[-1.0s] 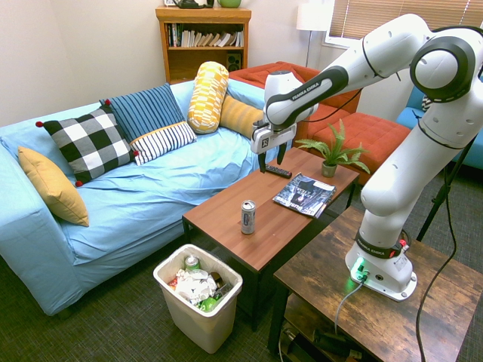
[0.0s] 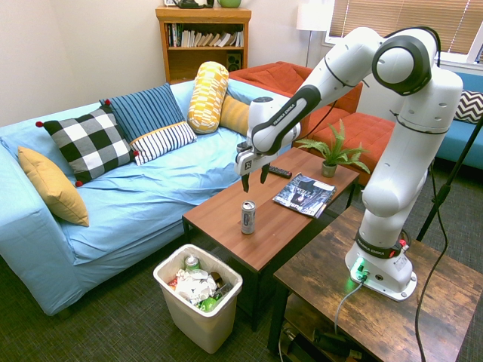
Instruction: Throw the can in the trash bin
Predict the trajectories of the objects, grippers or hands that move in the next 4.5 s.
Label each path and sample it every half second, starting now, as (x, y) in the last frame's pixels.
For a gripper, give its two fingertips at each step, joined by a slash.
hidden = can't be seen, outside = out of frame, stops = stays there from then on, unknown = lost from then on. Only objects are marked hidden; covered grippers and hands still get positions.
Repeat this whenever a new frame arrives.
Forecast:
silver drink can: (248, 217) (248, 217) (248, 217) (248, 217) (248, 217) (248, 216) (233, 209) (218, 202) (209, 208) (204, 214)
robot gripper: (246, 192)/(263, 183) (244, 199)/(260, 189) (243, 206)/(258, 196) (241, 213)/(257, 203) (242, 215)/(256, 205) (243, 214)/(253, 206) (228, 207)/(238, 199) (213, 200)/(224, 191) (204, 207)/(215, 197) (199, 213)/(210, 203)

